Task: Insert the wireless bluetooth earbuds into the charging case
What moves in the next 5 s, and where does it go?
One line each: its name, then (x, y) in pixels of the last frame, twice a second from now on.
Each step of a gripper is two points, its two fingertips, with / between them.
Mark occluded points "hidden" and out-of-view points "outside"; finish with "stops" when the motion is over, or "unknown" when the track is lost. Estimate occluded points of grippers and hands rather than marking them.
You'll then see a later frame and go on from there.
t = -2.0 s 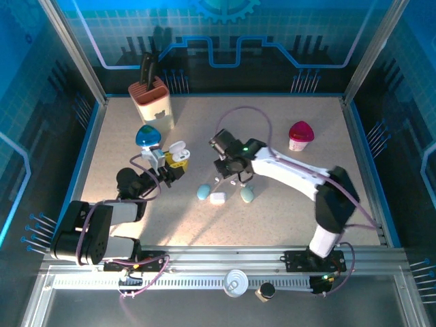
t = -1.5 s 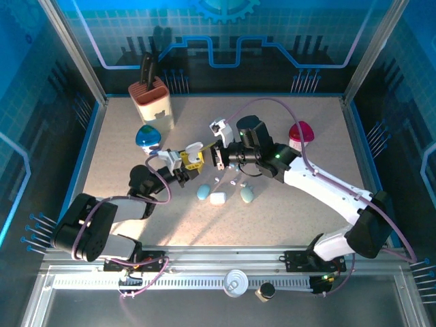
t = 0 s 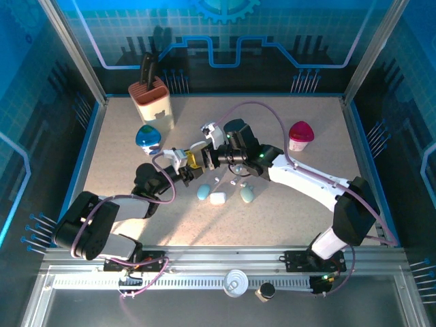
pale lilac earbud charging case: (198, 151) (199, 151) (200, 153) (201, 154) (202, 152) (204, 151) (220, 151) (253, 163) (264, 170) stops
robot's left gripper: (202, 153)/(206, 160) (202, 152)/(207, 159) (202, 151)/(207, 159) (202, 153)/(207, 160) (204, 151)/(208, 158) (206, 148)/(211, 156) (206, 146)/(214, 160) (199, 142)/(215, 157) (191, 155)/(211, 167) (193, 178)/(210, 185) (195, 189)/(209, 194)
robot's right gripper: (194, 156)/(197, 154) (195, 157)/(202, 152) (194, 144)/(201, 139) (196, 147)/(203, 143) (211, 145)/(221, 145) (205, 150)/(210, 152) (219, 148)/(221, 149) (256, 159)/(260, 161) (262, 167)/(272, 172) (267, 159)/(282, 162) (267, 160)/(283, 163)

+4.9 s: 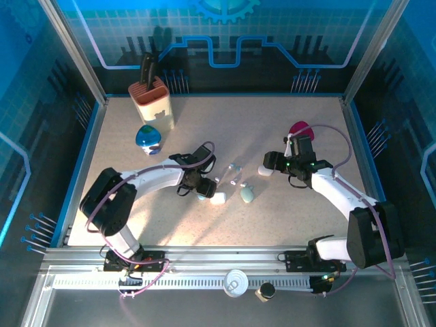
blue earbud charging case: (204, 192) hidden (223, 171) (224, 170) (225, 170) (231, 165) (237, 156) (240, 152) stops
robot's left gripper: (195, 187)/(209, 192) (198, 191)/(206, 194) (210, 172)/(216, 177) (227, 165)/(231, 173) (229, 168)/(232, 176) (224, 164)/(234, 187) (230, 156)/(239, 178) (240, 147)/(245, 165) (242, 147)/(246, 163) (243, 147)/(247, 160) (244, 149)/(247, 159)
robot's right gripper: (267, 160)/(283, 163) (267, 160)/(282, 163) (250, 155)/(261, 157) (229, 170)/(239, 170) (229, 172)/(234, 172) (233, 166)/(235, 166) (243, 157)/(244, 158) (247, 153)/(246, 155) (248, 151)/(247, 153) (248, 153)/(247, 155) (249, 152)/(246, 157)

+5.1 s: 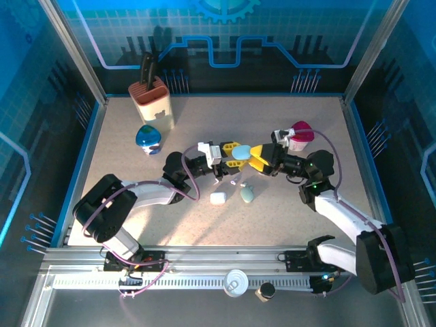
blue earbud charging case: (242, 153) (241, 166) (241, 175) (240, 175) (239, 174) (240, 174) (241, 173) (241, 173) (239, 170) (227, 160) (220, 157)
robot's left gripper: (244, 149)/(247, 159) (242, 164)/(244, 173) (242, 174)/(243, 182) (241, 175)/(242, 183) (241, 178)/(240, 187) (241, 177)/(240, 188) (242, 174)/(241, 188) (243, 174)/(243, 185) (243, 175)/(243, 183) (229, 163)/(231, 170) (220, 159)/(222, 166)
robot's right gripper: (251, 151)/(248, 157) (253, 158)/(265, 150) (240, 184)/(253, 164) (246, 172)/(262, 155) (244, 172)/(252, 161) (245, 170)/(245, 170) (246, 168)/(246, 168) (246, 168)/(246, 168) (246, 167)/(247, 167) (250, 162)/(262, 150) (246, 160)/(257, 160)

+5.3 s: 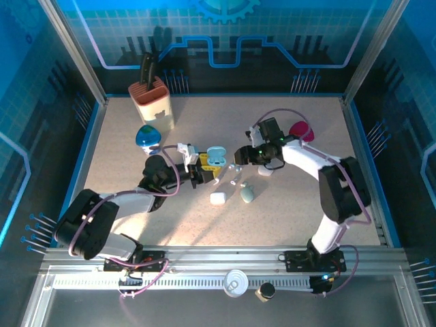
robot's right gripper: (236, 161)/(248, 160) (230, 167)/(241, 167) (231, 176)/(241, 176) (230, 166)/(240, 166) (229, 178)/(239, 178) (229, 164)/(238, 165) (229, 169)/(236, 169) (231, 171)/(234, 172) (231, 173)/(234, 173) (233, 173)/(235, 172) (258, 162)/(260, 161)

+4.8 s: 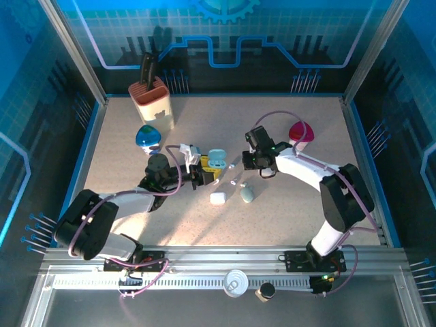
robot's right gripper: (248, 162)/(250, 162) (262, 162)/(265, 162) (247, 155)/(248, 154) (226, 162)/(226, 162) (227, 162)/(227, 162) (229, 164)/(229, 164) (226, 166)/(232, 158) (242, 160)/(251, 157) (233, 166)/(240, 167) (229, 165)/(235, 166) (227, 163)/(232, 164)

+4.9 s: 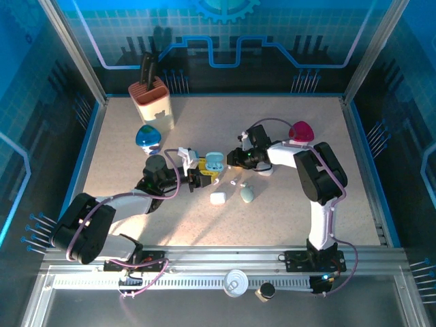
blue earbud charging case: (214, 162) (213, 161) (207, 157) (184, 148) (169, 143) (174, 144) (186, 146) (198, 149) (209, 151) (214, 151) (214, 151)
blue earbud: (218, 166) (217, 166) (212, 161) (189, 151) (175, 146) (179, 146) (192, 149) (204, 152) (214, 155) hidden hidden
blue earbud: (230, 166) (230, 166) (230, 165) hidden hidden hidden hidden hidden (208, 150) (208, 151) (208, 153)
robot's left gripper: (215, 165)/(218, 172) (214, 165)/(217, 172) (208, 161)/(211, 167) (188, 152)/(193, 156) (169, 146)/(176, 148) (169, 145)/(175, 148) (175, 147)/(181, 151) (201, 150)/(206, 156) (216, 154)/(220, 161) stops
robot's right gripper: (227, 163)/(233, 165) (226, 162)/(231, 163) (223, 158)/(228, 158) (223, 158)/(230, 156) (226, 163)/(232, 159) (228, 163)/(230, 161) (231, 164)/(232, 163) (226, 148)/(228, 148) (213, 149)/(215, 148) stops

